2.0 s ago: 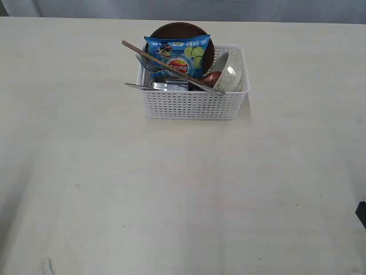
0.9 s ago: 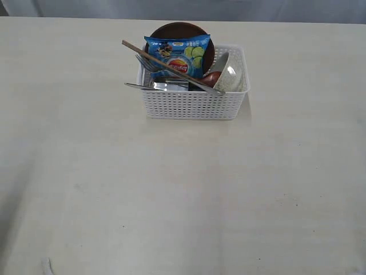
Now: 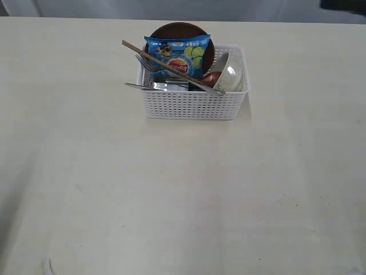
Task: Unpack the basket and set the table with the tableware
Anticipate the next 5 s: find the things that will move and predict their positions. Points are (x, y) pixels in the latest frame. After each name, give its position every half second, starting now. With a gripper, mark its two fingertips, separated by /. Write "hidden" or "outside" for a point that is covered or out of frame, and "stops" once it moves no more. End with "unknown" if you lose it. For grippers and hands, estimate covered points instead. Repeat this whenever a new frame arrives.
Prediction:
silver fork: (180, 76) (180, 76) (180, 76) (180, 76) (180, 76) (180, 76) (180, 72) (180, 56) (159, 40) (152, 32) (152, 76)
wooden chopstick: (168, 66) (168, 66) (168, 66) (168, 66) (168, 66) (168, 66) (169, 63) (176, 51) (170, 61) (169, 65) (169, 65)
robot's right gripper: outside/(348, 4) (203, 34)/(228, 30) (175, 67)/(195, 59) (173, 83)/(190, 75) (171, 81)/(189, 74) (174, 81)/(189, 73) (180, 83)/(185, 81) (179, 65)/(181, 64) (152, 50)/(154, 49) (142, 35)/(144, 35) (139, 91)/(142, 91)

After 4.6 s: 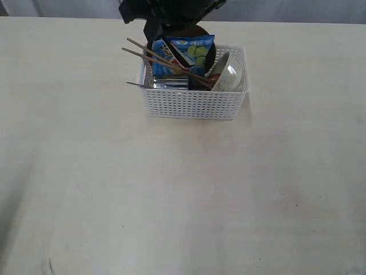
silver fork: (157, 31) (151, 88) (145, 144) (144, 161) (144, 167) (144, 172) (142, 173) (138, 174) (134, 174) stops
robot's right gripper: (148, 37)/(150, 37) (132, 111)/(136, 110) (139, 153)/(142, 153) (144, 167)/(147, 167) (135, 167)/(154, 170) (119, 161)/(144, 158) (133, 177)/(152, 172) (134, 169)/(137, 169) (129, 169)/(142, 170) (118, 90)/(141, 82) (130, 100)/(142, 82)

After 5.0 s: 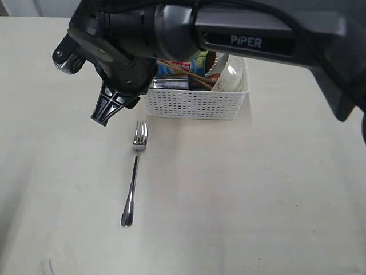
silver table knife: (166, 90) (164, 86) (163, 83) (158, 68) (142, 48) (109, 22) (83, 93) (69, 175) (82, 178) (99, 167) (109, 172)
robot's right gripper: (130, 100)/(142, 82) (131, 98)/(140, 81) (145, 79)/(145, 78) (139, 50)/(140, 49) (120, 8)/(121, 7) outside (60, 29)/(61, 29) (56, 127)/(57, 127) (86, 120)/(86, 120) (94, 116)/(95, 116) (103, 120)/(104, 120)

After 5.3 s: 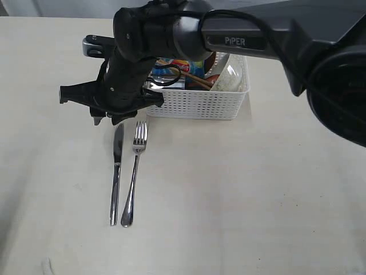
silver fork: (134, 174) (134, 174) (137, 173) (141, 172) (145, 171) (150, 171) (153, 170) (151, 170) (132, 172) (120, 173) (119, 173)
silver table knife: (117, 174) (117, 174) (115, 173) (114, 172) (111, 172) (106, 173) (104, 174) stops
robot's right gripper: (94, 120)/(113, 120) (113, 135)/(131, 131) (105, 170)/(124, 163) (108, 177)/(129, 169) (109, 174)/(115, 173) (102, 173)/(108, 174) (92, 163)/(115, 163) (142, 167)/(161, 160) (146, 165)/(149, 164) (117, 165)/(120, 165) (116, 165)/(119, 165)

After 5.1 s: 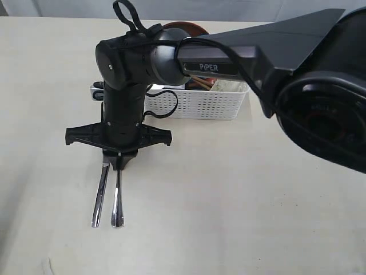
wooden chopstick: (169, 65) (169, 65) (169, 65) (169, 65) (169, 65) (169, 65) (169, 64) (170, 37) (198, 16) (257, 90) (292, 157)
robot's right gripper: (116, 166)/(119, 166) (107, 166)/(128, 165) (114, 101)/(136, 98) (151, 60)/(169, 49) (156, 71)/(171, 58) (160, 72)/(172, 59) (167, 64)/(170, 62) (165, 34)/(168, 31) outside (250, 52)/(254, 50) (280, 150)/(284, 150)

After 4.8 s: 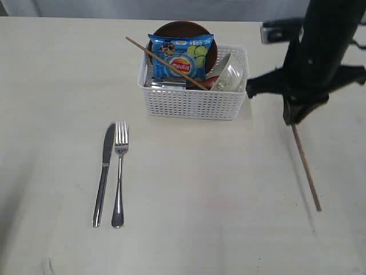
wooden chopstick: (300, 146) (281, 173) (272, 176) stops
wooden chopstick: (169, 65) (169, 65) (169, 65) (169, 65) (169, 65) (168, 66) (167, 66) (165, 51) (221, 36) (267, 108) (285, 172)
robot's right gripper: (287, 115)/(291, 114) (274, 156)/(278, 156) (262, 155)/(280, 155) (235, 62)/(254, 61) (153, 61)/(169, 55) (155, 72)/(167, 61) (163, 75)/(175, 65) (160, 53)/(162, 51) (191, 18)/(194, 15) (288, 144)/(292, 143) (272, 165)/(276, 165)

